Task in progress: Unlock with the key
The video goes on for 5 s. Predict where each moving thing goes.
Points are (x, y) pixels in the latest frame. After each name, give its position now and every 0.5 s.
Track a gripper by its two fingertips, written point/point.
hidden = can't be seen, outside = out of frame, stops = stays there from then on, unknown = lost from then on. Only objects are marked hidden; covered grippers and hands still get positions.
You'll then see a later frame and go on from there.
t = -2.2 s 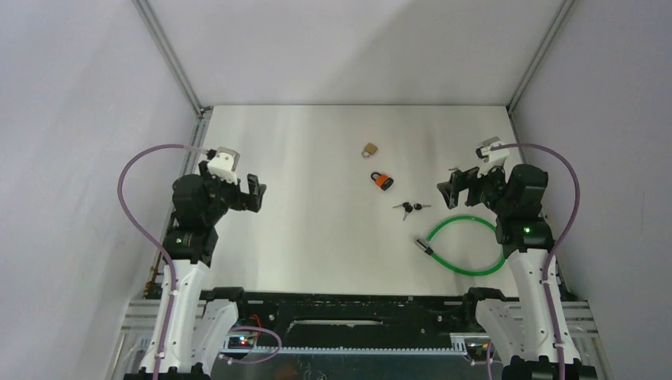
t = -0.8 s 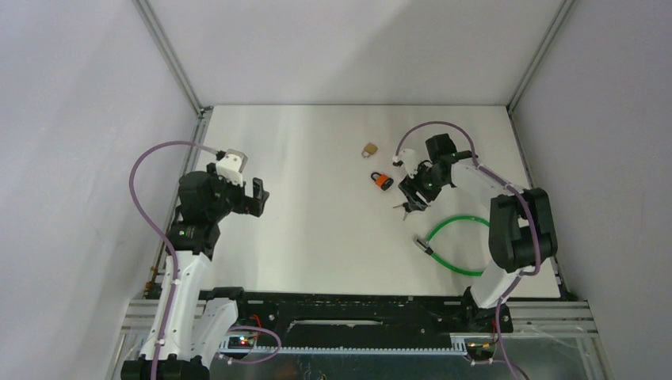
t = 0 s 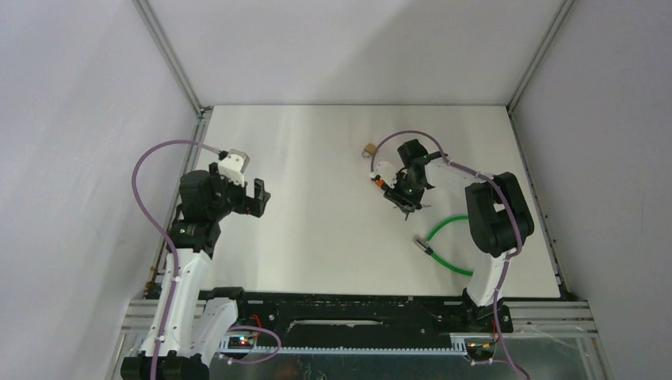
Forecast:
bunch of black-headed keys: (411, 208) (403, 204) (395, 200) (386, 203) (381, 212) (380, 212) (380, 213) (382, 214) (383, 214) (382, 211) (383, 204)
robot's left gripper: (241, 183)/(269, 194) (242, 183)/(269, 194) (259, 179)/(282, 194) (338, 178)/(347, 199) (368, 194)/(371, 207) (371, 198)/(373, 207) (378, 201)/(379, 208) (377, 203)/(378, 210) (378, 206)/(378, 206) (380, 202)/(380, 202) (378, 194)/(378, 194)
robot's right gripper: (404, 211)/(408, 200) (405, 203)/(405, 202) (399, 203)/(399, 203) (379, 198)/(379, 198) (375, 204)/(375, 204) (376, 205)/(376, 204) (377, 205)/(377, 204) (379, 204)/(379, 204) (379, 206)/(379, 205) (381, 203)/(381, 201) (386, 198)/(385, 189)

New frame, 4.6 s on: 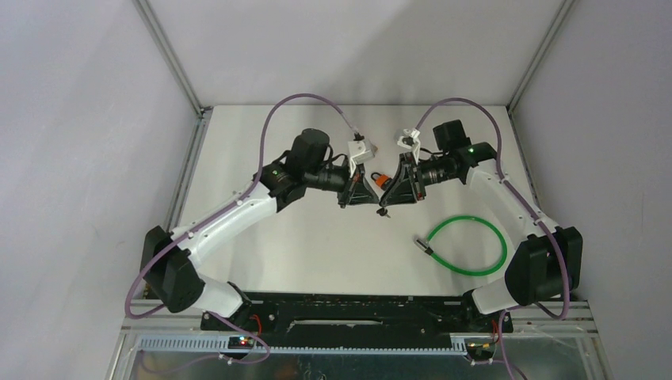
bunch of black-headed keys: (382, 209) (383, 202) (385, 200) (387, 199) (390, 198) (393, 195) (396, 195) (401, 193) (415, 202) (426, 208) (427, 209)
robot's left gripper: (379, 200)/(379, 200) (379, 194)/(379, 194) (381, 192)/(381, 192) (380, 189)/(380, 189) (382, 187)/(382, 187) (384, 189)/(384, 189) (387, 196)/(387, 196) (377, 199)/(380, 207) (369, 171)/(379, 184) (372, 168)/(389, 181) (377, 175)/(393, 186)
robot's right gripper: (382, 202)/(382, 199) (386, 196)/(385, 188) (385, 195)/(384, 189) (384, 192)/(384, 192) (389, 189)/(389, 189) (392, 187)/(392, 187) (394, 186)/(394, 186) (399, 184)/(399, 184) (412, 194)/(412, 193) (425, 200)/(425, 200) (427, 201)/(427, 200)

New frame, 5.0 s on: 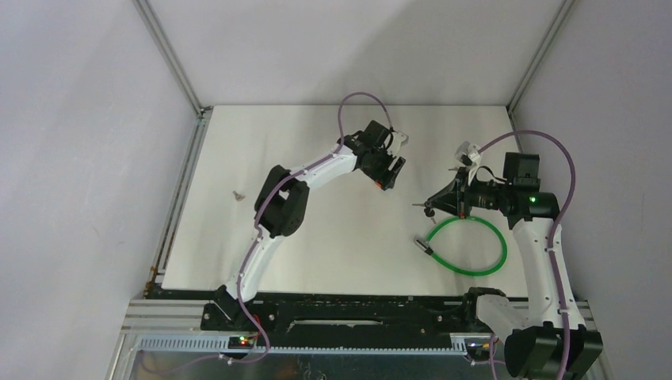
orange and black padlock: (382, 183) (382, 184) (376, 192) hidden hidden (345, 227) (343, 228) (342, 230) (343, 229) hidden (346, 233)
robot's left gripper: (378, 176)/(393, 187) (382, 179)/(395, 187) (377, 187)/(386, 193) (346, 220)/(354, 226) (340, 220)/(356, 239) (340, 213)/(335, 238) (347, 210)/(338, 233) (347, 214)/(336, 237) (347, 218)/(338, 235) (346, 223)/(341, 232) (350, 225)/(347, 235)

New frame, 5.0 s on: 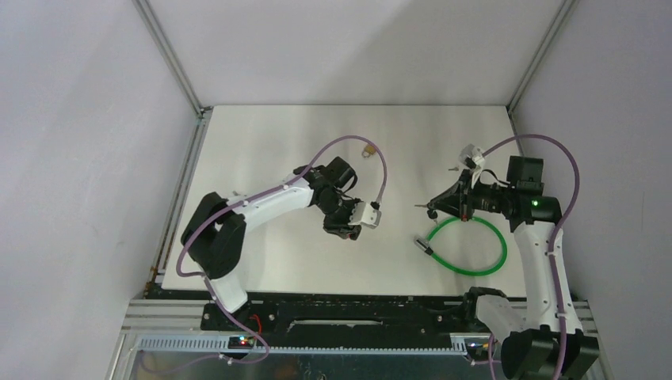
orange and black padlock: (346, 233) (347, 247) (348, 261) (349, 259) (350, 253) (357, 252) (364, 252) stops
bunch of black-headed keys: (430, 211) (419, 224) (408, 238) (404, 242) (401, 244) (398, 248) (396, 254) stops
robot's left gripper: (350, 227)/(346, 238) (338, 259)/(334, 268) (349, 257)/(342, 267) (348, 269)/(338, 280) (350, 251)/(343, 263) (356, 252)/(350, 263) (365, 249)/(360, 259) stops
robot's right gripper: (430, 202)/(430, 202) (401, 226)/(401, 226) (402, 235)/(402, 234) (404, 229)/(404, 229) (399, 237)/(399, 237) (393, 237)/(393, 237) (392, 250)/(392, 250) stops

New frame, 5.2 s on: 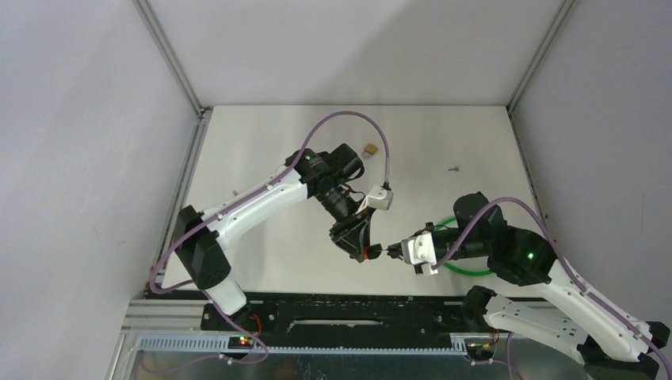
orange and black padlock: (369, 252) (366, 252) (363, 253) (360, 253) (357, 253) (358, 243) (360, 229) hidden hidden hidden hidden
bunch of black-headed keys: (393, 252) (391, 251) (386, 252) (380, 252) (373, 253) (375, 244) (380, 232) hidden hidden hidden hidden
robot's left gripper: (368, 252)/(364, 260) (366, 252)/(363, 260) (362, 253)/(359, 261) (361, 254)/(357, 262) (356, 254)/(352, 262) (355, 238)/(354, 248) (357, 227)/(357, 238) (360, 207)/(361, 219) (362, 206)/(363, 218) (362, 201)/(364, 214) (362, 199)/(365, 212)
robot's right gripper: (387, 249)/(387, 249) (385, 250)/(385, 249) (381, 250)/(381, 250) (374, 251)/(373, 251) (367, 251)/(367, 251) (367, 239)/(367, 239) (370, 233)/(370, 227) (382, 226)/(389, 197) (372, 205)/(379, 187) (368, 207)/(370, 199) (365, 205)/(366, 203)

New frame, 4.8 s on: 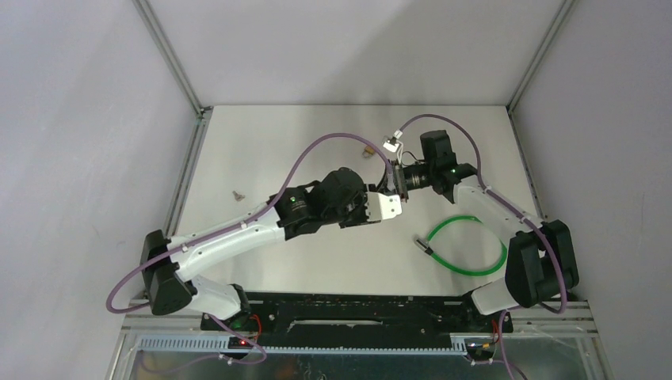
orange and black padlock: hidden hidden hidden hidden (383, 209) (384, 208) (386, 202) (390, 183) (394, 164) (394, 153) (395, 157)
bunch of black-headed keys: hidden hidden (395, 209) (398, 209) (401, 209) (403, 208) (405, 204) (406, 186) (407, 168) (406, 160) (406, 163)
robot's left gripper: (363, 199)/(365, 212) (362, 198)/(364, 211) (355, 185)/(360, 219) (367, 198)/(369, 229) (372, 219)/(373, 225) (375, 225)/(375, 230) (371, 209)/(375, 225) (329, 163)/(345, 186) (307, 175)/(324, 198) (304, 178)/(320, 203) (300, 180)/(316, 206)
robot's right gripper: (366, 208)/(366, 202) (366, 205)/(366, 203) (379, 206)/(378, 202) (381, 205)/(381, 202) (384, 203)/(384, 199) (386, 205)/(386, 200) (388, 203)/(389, 197) (392, 177)/(395, 176) (396, 154)/(400, 156) (397, 149)/(400, 151) (395, 149)/(405, 155)

